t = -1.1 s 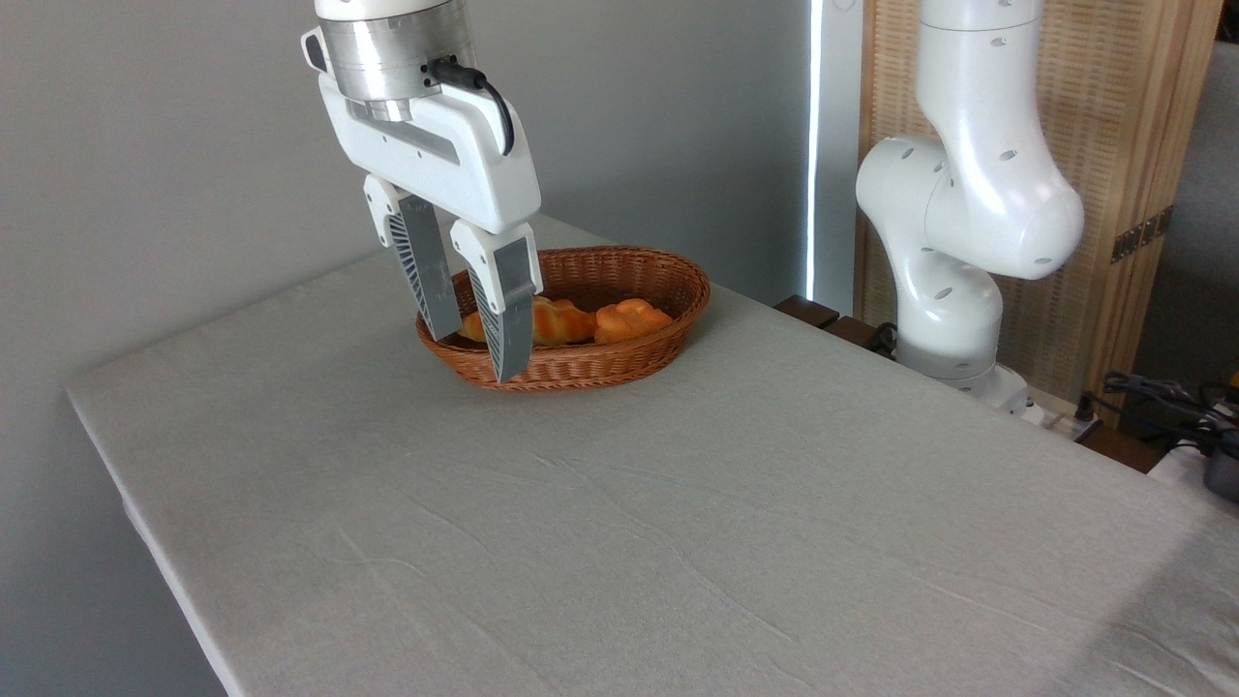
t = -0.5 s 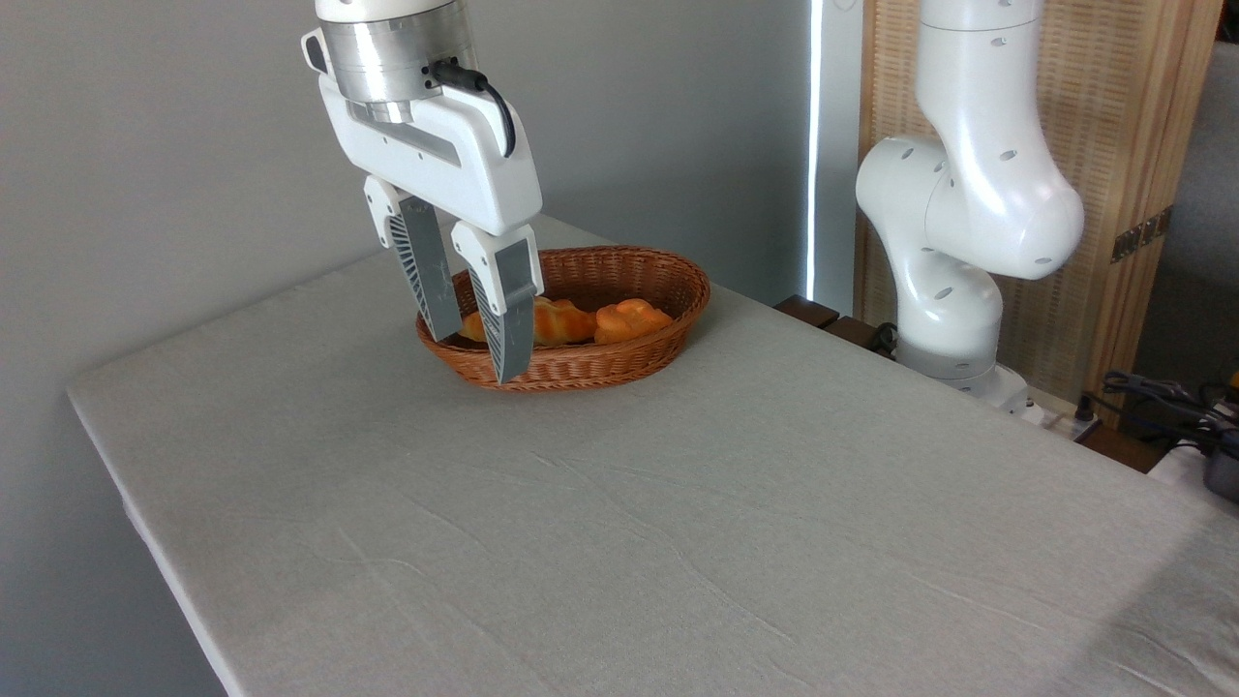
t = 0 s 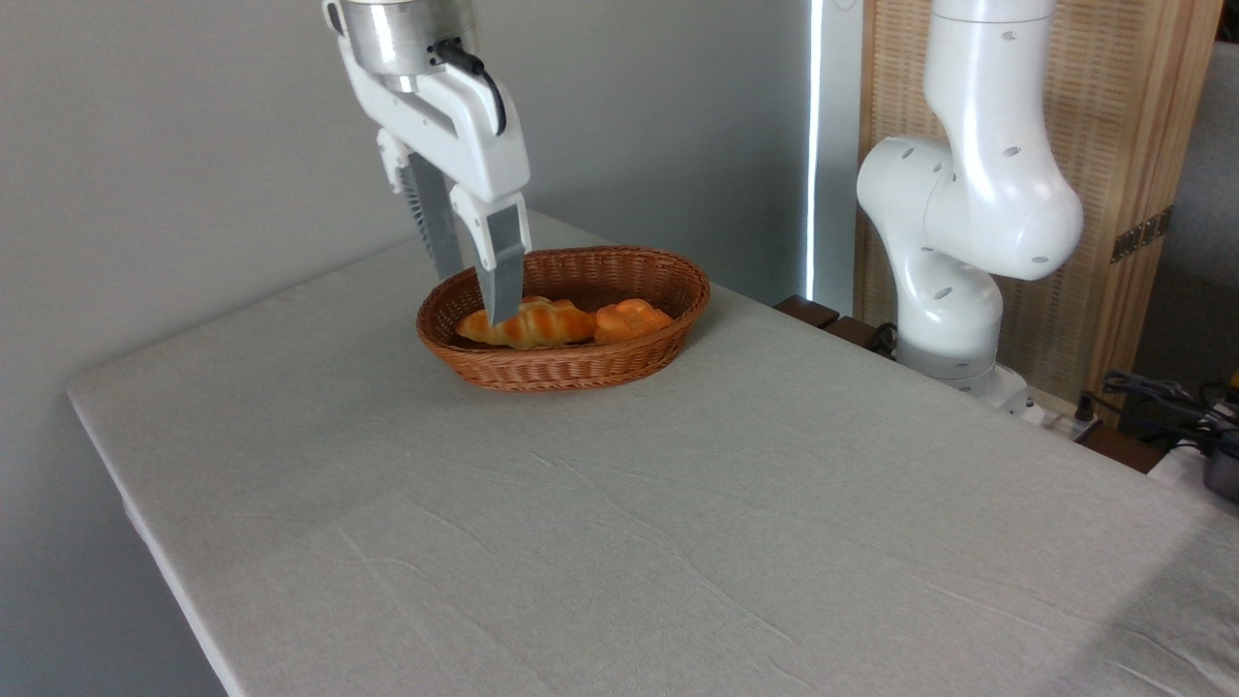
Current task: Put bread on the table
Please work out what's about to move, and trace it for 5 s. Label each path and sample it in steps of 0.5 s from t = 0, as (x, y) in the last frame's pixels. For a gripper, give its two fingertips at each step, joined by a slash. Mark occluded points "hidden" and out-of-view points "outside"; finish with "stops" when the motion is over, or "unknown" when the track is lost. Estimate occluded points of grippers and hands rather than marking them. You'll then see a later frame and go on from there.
orange muffin-shaped bread: (631, 329) (631, 329) (631, 329) (631, 329) (631, 329) (633, 327) (596, 314) (529, 345) (436, 493) (427, 498) (423, 502)
robot gripper: (498, 325)/(445, 279) (570, 307)/(547, 274) (612, 308)/(611, 279) (608, 337)/(618, 300) (608, 339)/(618, 304) (608, 329)/(616, 312) (573, 310)/(579, 294) (511, 340)/(512, 324) (422, 486)/(417, 464) (424, 476)/(408, 443) (466, 399)/(425, 352)

